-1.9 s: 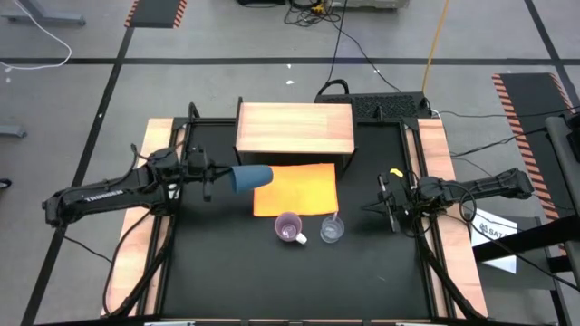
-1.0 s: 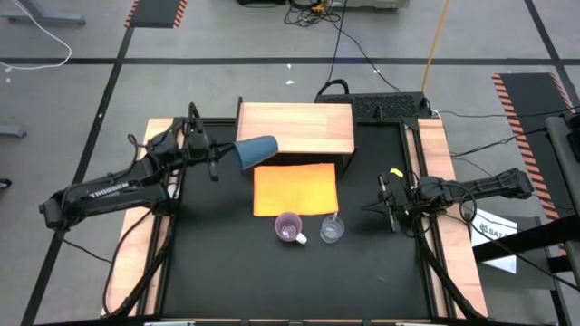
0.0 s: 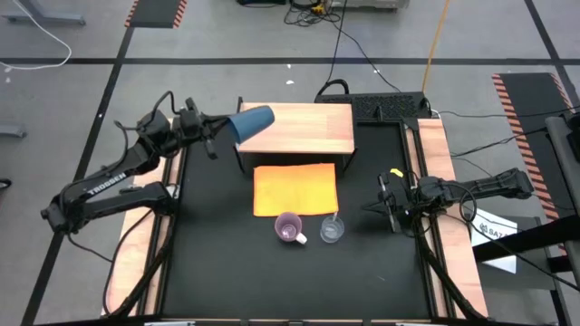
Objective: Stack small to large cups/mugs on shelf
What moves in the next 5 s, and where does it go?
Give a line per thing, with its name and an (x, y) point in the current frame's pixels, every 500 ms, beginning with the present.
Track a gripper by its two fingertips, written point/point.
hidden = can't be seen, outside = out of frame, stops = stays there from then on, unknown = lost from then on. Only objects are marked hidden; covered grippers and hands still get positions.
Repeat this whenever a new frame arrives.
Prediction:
blue plastic cup: (251, 122) (252, 113) (250, 105) (249, 97) (247, 91) (246, 88) (245, 89) (244, 93) (246, 102) (248, 111) (247, 120)
left gripper: (236, 116)/(235, 114) (237, 107)/(237, 105) (236, 98)/(236, 96) (236, 89)/(235, 87) (237, 80)/(236, 78) (238, 76)/(237, 74) (237, 77)/(237, 75) (238, 82)/(238, 80) (241, 90)/(242, 88) (245, 99)/(246, 97) (244, 108)/(245, 106)

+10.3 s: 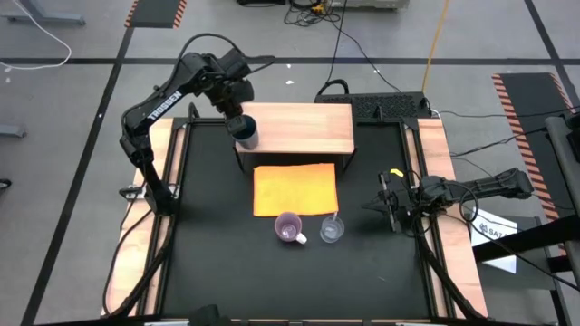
left gripper: (244, 118)/(246, 117) (249, 116)/(251, 115) (254, 115)/(256, 114) (254, 115)/(256, 114) (253, 115)/(255, 114) (252, 114)/(254, 113) (253, 115)/(255, 114) stops

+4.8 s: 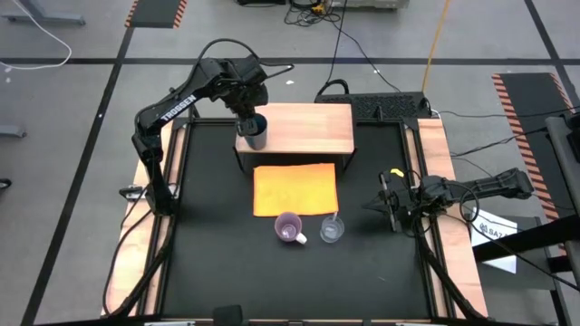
blue plastic cup: (254, 131) (254, 136) (256, 136) (258, 135) (259, 137) (261, 140) (262, 143) (263, 143) (263, 138) (262, 135) (262, 132)
left gripper: (256, 117)/(257, 116) (256, 120)/(258, 119) (258, 119)/(260, 118) (260, 120)/(262, 119) (262, 124)/(264, 123) (265, 128)/(267, 127) (268, 131)/(270, 131) (268, 131)/(270, 130) (268, 126)/(269, 125) (267, 123)/(269, 122) (267, 120)/(269, 119)

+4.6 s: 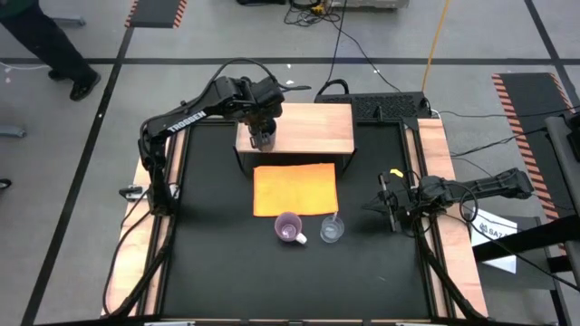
left gripper: (267, 122)/(269, 121) (267, 119)/(269, 118) (267, 116)/(269, 115) (266, 113)/(268, 112) (266, 112)/(268, 111) (265, 112)/(268, 110) (263, 117)/(271, 110) (263, 118)/(272, 110) (262, 117)/(270, 110) (257, 114)/(266, 107) (252, 113)/(259, 106)

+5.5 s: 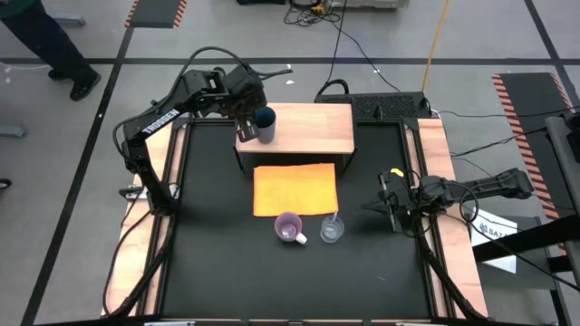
left gripper: (251, 114)/(258, 107) (253, 113)/(260, 106) (249, 106)/(255, 99) (238, 102)/(241, 97) (231, 116)/(233, 113) (227, 132)/(228, 130) (223, 148)/(223, 146) (227, 158)/(226, 156) (215, 162)/(214, 160) (213, 158)/(212, 157) (223, 168)/(222, 166)

